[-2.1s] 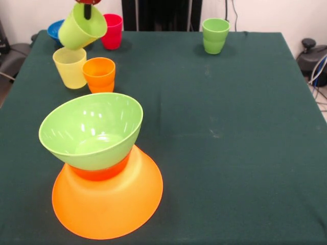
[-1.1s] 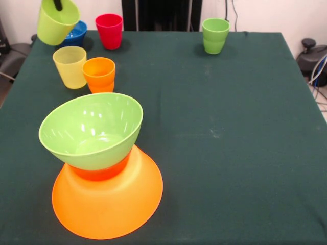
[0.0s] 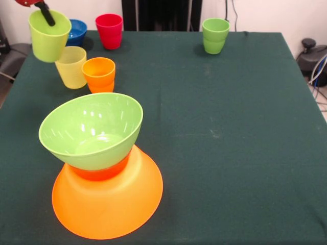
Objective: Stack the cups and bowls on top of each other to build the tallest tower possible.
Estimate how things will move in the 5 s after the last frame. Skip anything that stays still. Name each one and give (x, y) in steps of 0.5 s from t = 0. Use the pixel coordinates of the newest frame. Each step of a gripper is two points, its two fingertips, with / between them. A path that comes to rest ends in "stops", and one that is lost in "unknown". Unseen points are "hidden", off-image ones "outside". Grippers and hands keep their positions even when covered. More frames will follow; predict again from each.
translucent lime green cup: (50, 35) (63, 37) (79, 37) (91, 37) (100, 42) (101, 49) (103, 51) (108, 52) (111, 53) (112, 54) (113, 58)
orange cup: (100, 76) (100, 76) (100, 76) (100, 76) (100, 76) (102, 75) (104, 74) (107, 74) (109, 75) stops
gripper: (51, 23)/(51, 23) (66, 25)/(66, 25) (81, 25)/(81, 25) (92, 25)/(92, 25) (101, 33)/(101, 33) (101, 40)/(101, 40) (102, 42)/(102, 42) (107, 43)/(107, 43) (110, 44)/(110, 44) (110, 45)/(110, 45) (110, 49)/(110, 49)

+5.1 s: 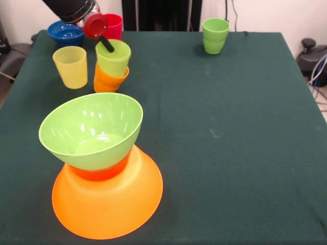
translucent lime green cup: (113, 59) (98, 65) stops
orange cup: (110, 76) (99, 76) stops
gripper: (111, 52)/(108, 49) (109, 52)/(101, 46) (104, 51)/(96, 45) (95, 50)/(87, 43) (87, 62)/(79, 54) (81, 80)/(72, 72) (80, 80)/(71, 72) (70, 67)/(61, 58) (76, 59)/(67, 51) (86, 58)/(77, 49) (88, 59)/(80, 50)

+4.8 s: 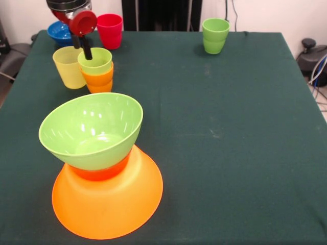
translucent lime green cup: (97, 66) (97, 66) (97, 66) (97, 66) (97, 66) (97, 66) (96, 66) (95, 64) (94, 62) (92, 55) (84, 42)
orange cup: (98, 76) (98, 76) (98, 76) (98, 76) (98, 76) (98, 76) (97, 76) (96, 74) (96, 73) (94, 66) (87, 55)
gripper: (87, 58)/(79, 50) (90, 62)/(81, 54) (99, 71)/(90, 62) (99, 69)/(90, 61) (101, 67)/(92, 59) (107, 76)/(99, 68) (114, 85)/(106, 77) (103, 80)/(102, 80) (102, 80)/(102, 80) (101, 74)/(101, 74) (95, 60)/(95, 60)

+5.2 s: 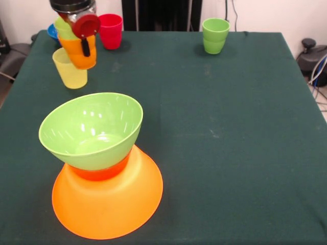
translucent lime green cup: (76, 35) (51, 30) (37, 29) (32, 37) (38, 55) (63, 76) (83, 83) (84, 86) (79, 92) (76, 94) (80, 96)
orange cup: (79, 48) (55, 44) (42, 46) (38, 57) (43, 74) (68, 93) (86, 99) (87, 102) (83, 108) (80, 109) (84, 112)
gripper: (85, 54)/(85, 54) (61, 51)/(61, 51) (48, 52)/(48, 52) (46, 64)/(46, 64) (54, 84)/(54, 84) (79, 102)/(79, 102) (99, 108)/(99, 108) (99, 110)/(99, 110) (93, 116)/(93, 116) (89, 118)/(89, 118) (93, 119)/(93, 119)

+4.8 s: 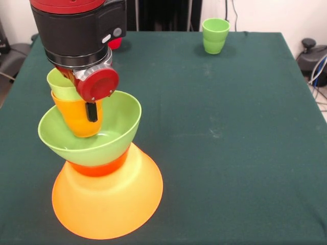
translucent lime green cup: (76, 93) (84, 99) (86, 104) (86, 107) (86, 107) (99, 110) (99, 115) (99, 116) (99, 117) (97, 119) (92, 128)
orange cup: (80, 109) (87, 114) (89, 120) (90, 123) (90, 122) (102, 126) (102, 130) (101, 132) (102, 133) (99, 135) (95, 144)
green bowl: (90, 128) (90, 128) (90, 128) (90, 128) (90, 128) (91, 128) (93, 129) (93, 130) (93, 130) (94, 132) (95, 141)
small dark orange bowl: (97, 153) (97, 153) (97, 153) (97, 153) (97, 153) (97, 154) (99, 155) (100, 155) (100, 155) (100, 157) (101, 166)
gripper: (90, 118)/(90, 118) (99, 123)/(99, 123) (105, 131)/(105, 131) (100, 134)/(100, 134) (99, 132)/(99, 132) (116, 138)/(116, 138) (114, 142)/(114, 142) (113, 143)/(113, 143) (114, 143)/(114, 143) (111, 146)/(111, 146) (106, 158)/(106, 158)

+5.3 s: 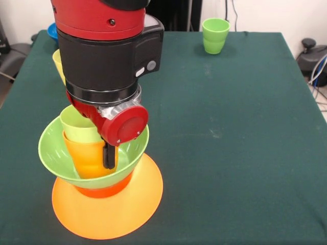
translucent lime green cup: (90, 134) (92, 120) (99, 95) (98, 88) (91, 98) (87, 105) (87, 106) (87, 107) (88, 119) stops
orange cup: (93, 150) (95, 137) (101, 111) (100, 104) (94, 115) (90, 122) (90, 123) (91, 124) (91, 135) stops
gripper: (106, 163)/(106, 163) (108, 149)/(108, 149) (114, 119)/(114, 119) (112, 113)/(112, 113) (103, 125)/(103, 125) (99, 132)/(99, 132) (99, 132)/(99, 132) (100, 132)/(100, 132) (106, 138)/(97, 127) (108, 141)/(96, 124) (109, 141)/(97, 124)

